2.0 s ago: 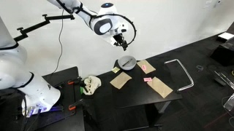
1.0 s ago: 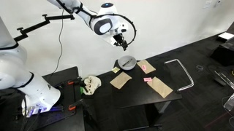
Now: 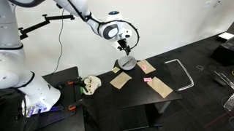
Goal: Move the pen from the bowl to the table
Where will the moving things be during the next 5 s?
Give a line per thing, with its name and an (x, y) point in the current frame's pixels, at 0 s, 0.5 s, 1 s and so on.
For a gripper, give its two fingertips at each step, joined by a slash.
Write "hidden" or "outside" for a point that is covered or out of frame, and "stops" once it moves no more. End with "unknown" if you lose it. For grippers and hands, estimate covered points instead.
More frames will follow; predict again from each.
black pen: (128, 62) (128, 62) (128, 62) (128, 62) (128, 62) (128, 62) (128, 62) (128, 62) (128, 60) (129, 55) (130, 54)
gripper: (128, 54)/(122, 50) (127, 58)/(121, 53) (127, 60)/(121, 55) (129, 61)/(124, 56) (130, 63)/(125, 58) (131, 64)/(125, 59) (130, 64)/(126, 62) (129, 63)/(128, 63) (130, 60)/(129, 60) (131, 54)/(131, 53) (134, 52)/(134, 52)

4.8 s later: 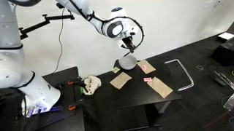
black pen: (130, 52) (131, 57) (131, 62) (133, 68) (135, 75) (137, 82) (137, 86) (137, 87) stops
gripper: (133, 52)/(132, 52) (135, 55)/(135, 55) (137, 62)/(136, 61) (136, 68)/(136, 67) (139, 75)/(138, 74) (141, 83)/(140, 81) (141, 87)/(141, 86) (140, 89)/(140, 88) (141, 90)/(140, 89) (144, 90)/(141, 84) (151, 80)/(145, 71)

